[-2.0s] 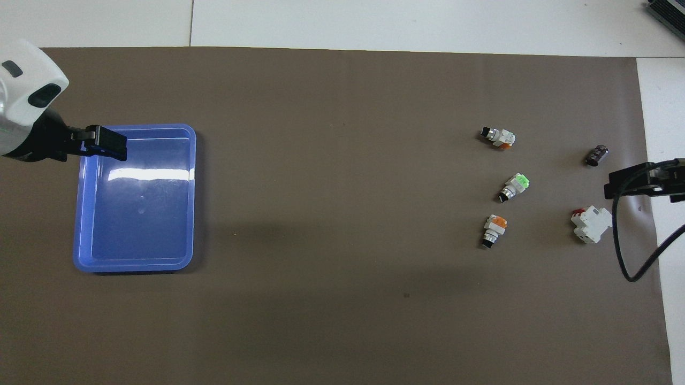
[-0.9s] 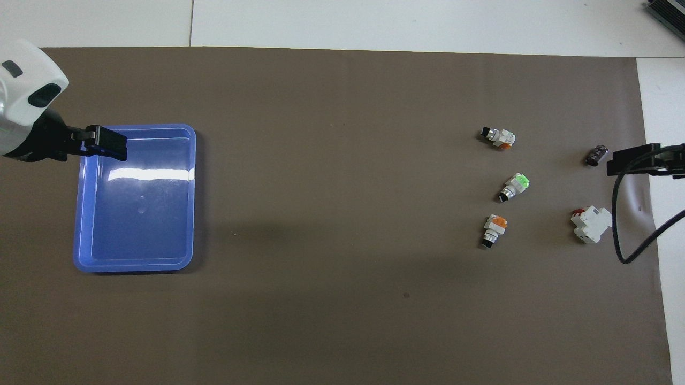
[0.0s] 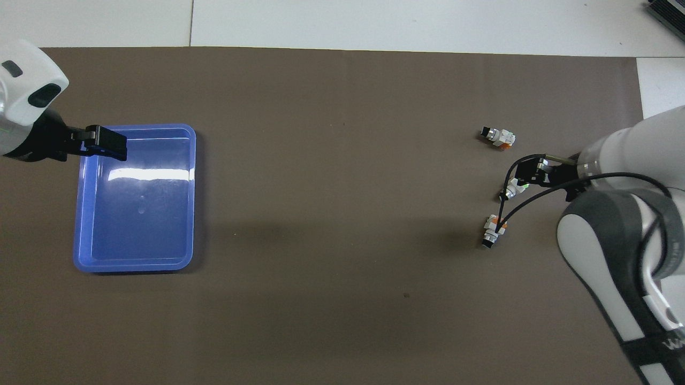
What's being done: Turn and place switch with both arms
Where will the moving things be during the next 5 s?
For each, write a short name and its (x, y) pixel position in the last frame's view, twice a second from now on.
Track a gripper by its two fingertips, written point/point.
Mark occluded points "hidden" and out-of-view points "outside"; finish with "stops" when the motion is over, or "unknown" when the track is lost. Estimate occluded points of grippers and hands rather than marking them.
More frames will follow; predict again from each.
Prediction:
white and orange switch with black knob: (493, 230) (493, 230) (493, 230) (490, 227) (486, 225) (460, 206) (406, 199) (340, 198) (295, 187) (266, 194) (259, 199)
robot's left gripper: (121, 154)/(64, 154) (121, 154)/(64, 154) (121, 154)/(64, 154) (121, 154)/(64, 154) (121, 154)/(64, 154) (121, 154)/(64, 154) (121, 154)/(64, 154) (123, 152)/(67, 153) (153, 139)/(112, 151) (173, 127)/(144, 139) (193, 166)/(170, 161)
robot's right gripper: (563, 196)/(518, 182) (515, 222)/(481, 199) (509, 235)/(477, 214) (506, 235)/(477, 214) (491, 227)/(479, 216) (473, 210)/(464, 193) (401, 212)/(396, 190) (333, 211)/(333, 184) (291, 193)/(297, 166) (264, 206)/(269, 179) (257, 214)/(261, 187)

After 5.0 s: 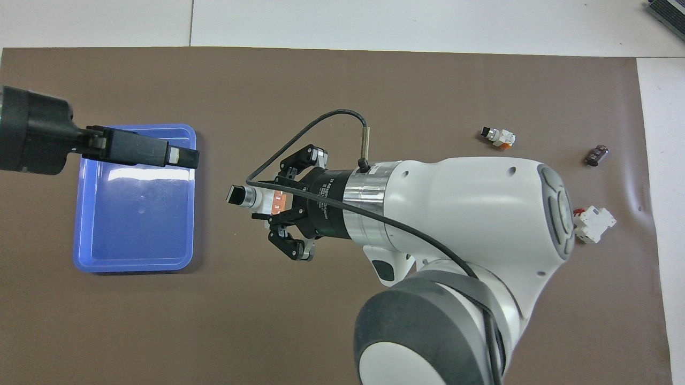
robot's left gripper: (194, 161)/(170, 158) (181, 191)/(164, 178) (226, 175)/(205, 164) (229, 183)/(209, 171) (240, 201)/(222, 188) (245, 209)/(230, 198) (242, 209)/(231, 200) (242, 201)/(227, 190) (241, 199)/(234, 193) stops

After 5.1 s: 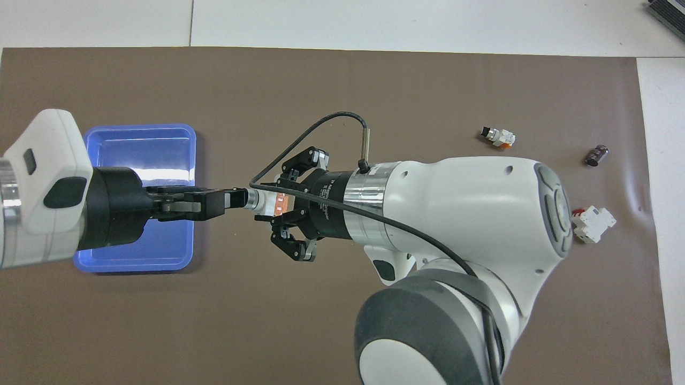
white and orange switch with black knob: (261, 201) (264, 203) (265, 203) (266, 203) (268, 202) (266, 198) (226, 194) (156, 195) (95, 197) (105, 198) (95, 206)
robot's left gripper: (240, 197)/(235, 197) (243, 198)/(239, 201) (243, 196)/(241, 202) (242, 195)/(242, 203) (242, 195)/(242, 203) (246, 194)/(246, 202) (201, 187)/(201, 193) (94, 189)/(91, 194) (76, 189)/(72, 192) (91, 191)/(86, 192) (81, 202)/(76, 202)
robot's right gripper: (259, 216)/(264, 189) (263, 218)/(267, 191) (265, 218)/(268, 191) (265, 218)/(269, 191) (265, 218)/(269, 190) (266, 235)/(273, 181) (282, 245)/(285, 182) (376, 233)/(354, 179) (491, 190)/(449, 157) (582, 169)/(527, 156) (624, 172)/(564, 156)

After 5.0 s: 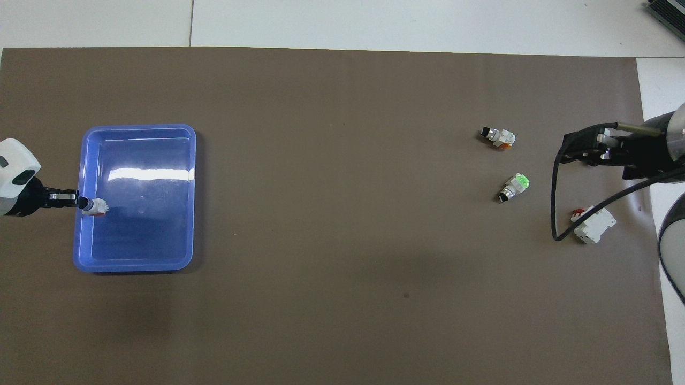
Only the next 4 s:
robot's left gripper: (80, 201)/(75, 201) (106, 178)/(81, 175) (144, 166)/(116, 161) (85, 153)/(51, 151) (80, 155)/(23, 152) (82, 152)/(24, 149) (71, 153)/(13, 152) stops
robot's right gripper: (623, 172)/(563, 157) (636, 174)/(578, 156) (650, 178)/(592, 164) (655, 181)/(596, 169) (656, 198)/(596, 187) (657, 197)/(596, 187) (656, 197)/(595, 188) (656, 202)/(595, 193) (658, 203)/(596, 193)

